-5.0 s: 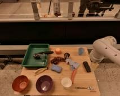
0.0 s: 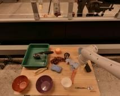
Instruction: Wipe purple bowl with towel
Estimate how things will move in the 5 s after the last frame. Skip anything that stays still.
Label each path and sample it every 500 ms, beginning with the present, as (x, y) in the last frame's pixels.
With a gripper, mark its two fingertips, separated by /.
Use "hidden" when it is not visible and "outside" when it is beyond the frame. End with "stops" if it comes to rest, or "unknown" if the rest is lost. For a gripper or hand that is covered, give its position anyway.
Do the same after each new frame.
robot's right gripper: (81, 69)/(75, 58) (80, 69)/(74, 58) (80, 68)/(74, 58) (79, 68)/(73, 58) (79, 68)/(73, 59) (79, 68)/(73, 59) stops

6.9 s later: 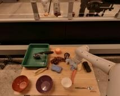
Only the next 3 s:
light blue-grey towel: (72, 64) (71, 64) (71, 66) (71, 66) (71, 66) (76, 61) (70, 62)
robot's right gripper: (78, 68)/(72, 59) (76, 67)/(73, 61) (75, 64)/(74, 63) (74, 64)/(74, 63) (75, 64)/(75, 63) (80, 59)/(79, 59) (73, 60)/(73, 59)

